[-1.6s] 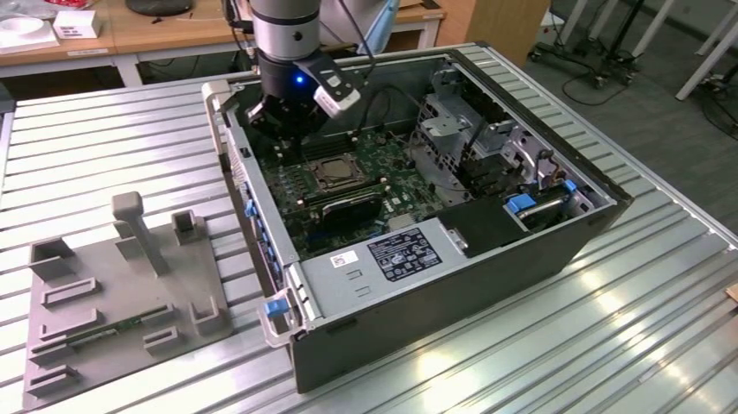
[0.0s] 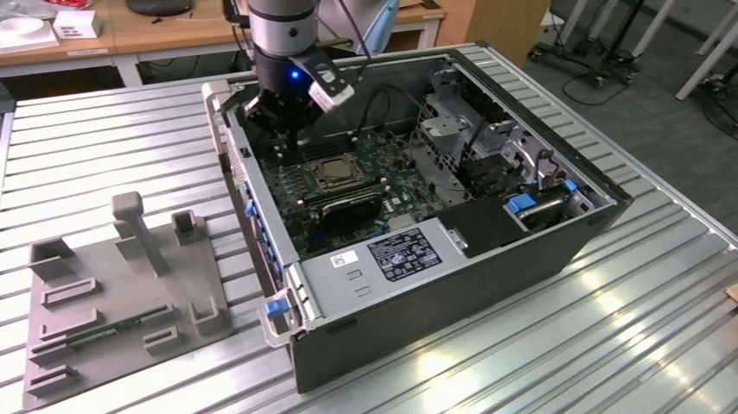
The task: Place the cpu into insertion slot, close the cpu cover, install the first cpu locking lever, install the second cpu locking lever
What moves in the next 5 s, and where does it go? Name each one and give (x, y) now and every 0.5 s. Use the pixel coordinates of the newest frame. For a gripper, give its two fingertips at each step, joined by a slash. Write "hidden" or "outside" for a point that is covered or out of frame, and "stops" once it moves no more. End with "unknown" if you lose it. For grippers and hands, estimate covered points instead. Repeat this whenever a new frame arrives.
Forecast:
metal cpu locking lever: (303, 151) (303, 151) (303, 151) (303, 151) (303, 151) (304, 150) (307, 149) (313, 149) (322, 149) stops
gripper: (293, 149)/(293, 150) (292, 147)/(292, 147) (292, 146)/(291, 146) (292, 146)/(292, 146) (294, 145)/(294, 145) (297, 144)/(297, 145) (301, 143)/(300, 144) (305, 142)/(305, 142) (307, 142)/(307, 142) stops

